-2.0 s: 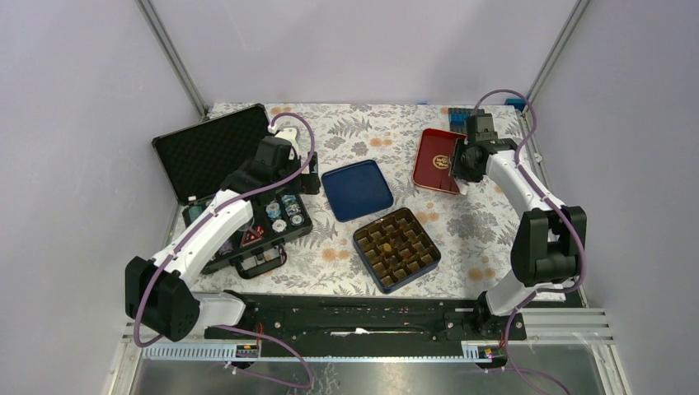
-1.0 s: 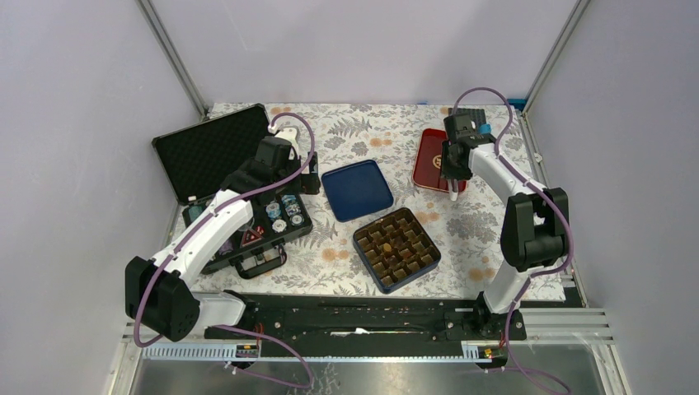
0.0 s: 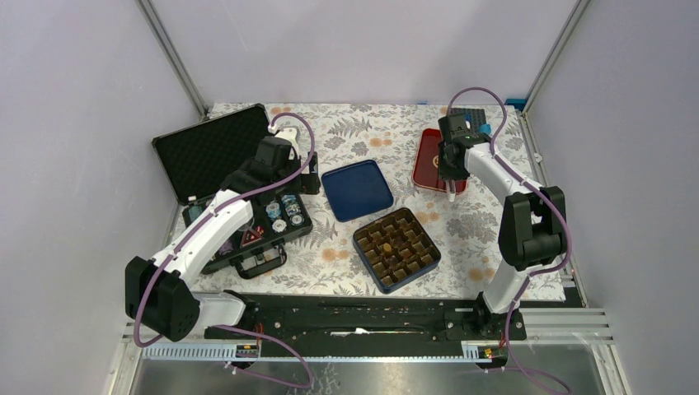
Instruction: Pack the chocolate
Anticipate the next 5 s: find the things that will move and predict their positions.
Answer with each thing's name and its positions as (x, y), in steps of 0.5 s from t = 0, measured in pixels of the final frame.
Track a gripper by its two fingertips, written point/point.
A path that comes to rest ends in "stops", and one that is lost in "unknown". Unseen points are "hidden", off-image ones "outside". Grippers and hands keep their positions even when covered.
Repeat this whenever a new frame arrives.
robot's right gripper: (445, 179)/(454, 179) (448, 174)/(457, 175) (454, 172)/(462, 173) (445, 186)/(457, 186) (440, 188)/(452, 189) (440, 191)/(452, 191) (440, 194)/(452, 194) (441, 197)/(452, 197) (444, 196)/(454, 196) (446, 191)/(457, 191) (450, 185)/(460, 185)

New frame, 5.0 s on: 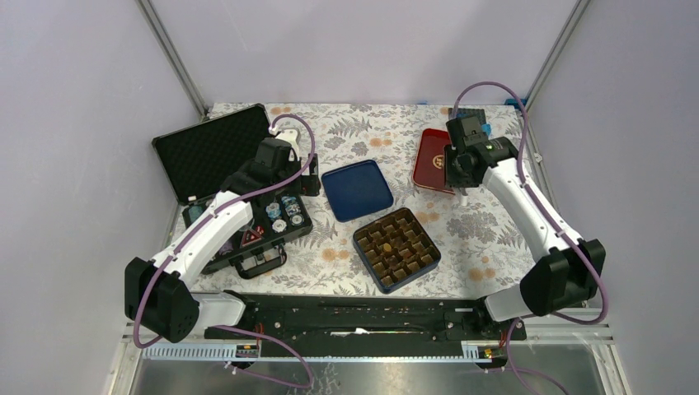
metal tongs: (455, 180) (448, 198) (438, 212) (429, 219) (428, 215) (439, 189) (454, 161) (459, 155) (460, 150) stops
small dark chocolate: hidden (427, 183) (411, 198) (402, 207) (400, 212) stops
robot's right gripper: (450, 185)/(461, 185) (444, 204)/(455, 202) (432, 224)/(443, 222) (423, 227)/(434, 225) (423, 228)/(432, 226) (434, 188)/(442, 188) (450, 166)/(456, 167) (456, 159)/(466, 160) stops

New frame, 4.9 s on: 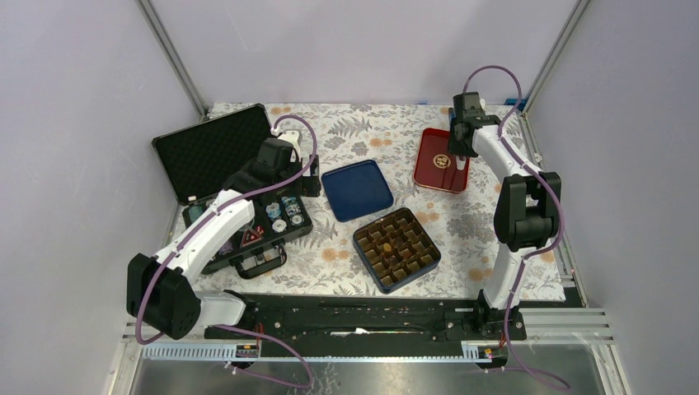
metal tongs: (459, 148) (458, 151) (459, 156) (459, 158) (460, 161) (460, 167) (461, 171) (454, 179) (457, 205) (456, 230) (457, 240)
small dark chocolate: hidden hidden hidden hidden hidden (449, 166) (453, 160) (440, 157) (436, 186) (429, 214) (427, 225)
robot's right gripper: (455, 153)/(467, 155) (453, 154)/(465, 156) (456, 159)/(466, 160) (455, 161)/(465, 162) (455, 162)/(465, 164) (456, 168)/(466, 170) (456, 171)/(466, 173) (448, 182)/(459, 183) (451, 212)/(462, 213) (450, 237)/(462, 238) (452, 249)/(463, 250)

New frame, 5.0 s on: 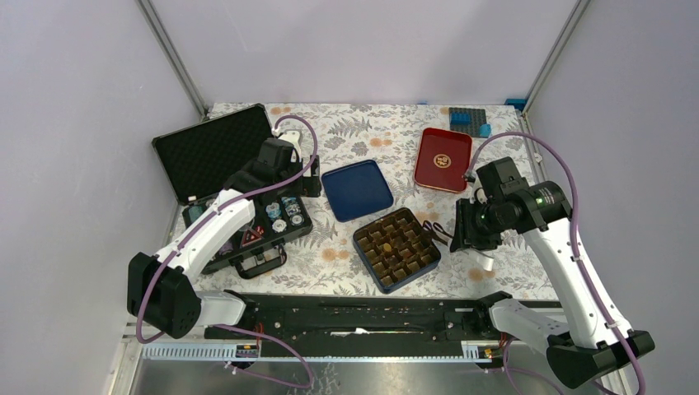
blue box lid: (357, 190) (357, 190) (357, 190) (357, 190) (357, 190) (357, 190) (357, 190) (356, 179) (355, 167) (356, 150) (369, 167)
metal tongs: (458, 241) (456, 243) (454, 245) (456, 240) (476, 210) (491, 203) (487, 210) (490, 210) stops
small dark chocolate: (427, 226) (426, 231) (425, 237) stops
robot's left gripper: (289, 185)/(320, 187) (288, 185)/(320, 186) (288, 184)/(319, 185) (288, 184)/(319, 185) (288, 184)/(319, 185) (296, 180)/(327, 180) (311, 183)/(340, 179) (320, 195)/(336, 191) (328, 191)/(328, 191) (320, 144)/(321, 144) (339, 157)/(339, 157)
robot's right gripper: (451, 249)/(463, 250) (447, 255)/(459, 255) (445, 254)/(457, 254) (448, 252)/(456, 252) (469, 207)/(477, 207) (488, 197)/(494, 199) (482, 193)/(505, 206) (479, 177)/(506, 192) (469, 164)/(495, 179) (418, 154)/(438, 159) (398, 164)/(411, 167)

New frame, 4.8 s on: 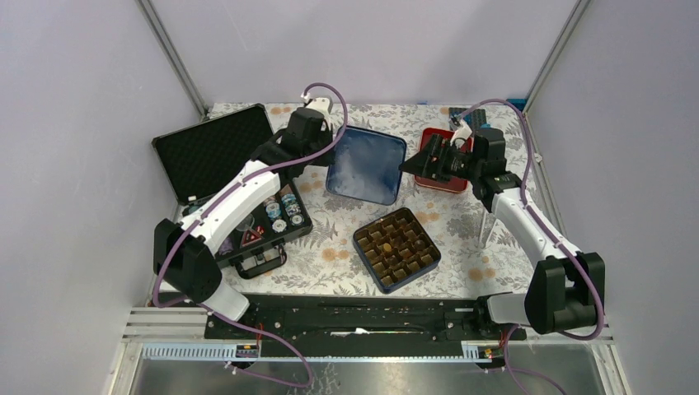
blue box lid: (366, 165) (375, 172) (378, 184) (386, 181) (388, 175) (384, 176) (384, 175) (377, 178) (378, 182) (398, 199) (398, 220)
robot's left gripper: (333, 153)/(333, 153) (342, 157)/(342, 157) (324, 143)/(354, 147) (343, 155)/(363, 144) (362, 162)/(380, 144) (366, 170)/(381, 153) (363, 177)/(375, 162) (367, 170)/(369, 168) (357, 165)/(359, 162) (389, 199)/(390, 198) (385, 223)/(386, 222)
robot's right gripper: (400, 166)/(415, 171) (397, 167)/(406, 169) (400, 169)/(402, 169) (405, 180)/(407, 178) (395, 168)/(397, 166) (390, 175)/(392, 173) (384, 183)/(386, 181) (372, 194)/(395, 174) (400, 196)/(434, 172) (442, 189)/(482, 180) (455, 173)/(494, 173)

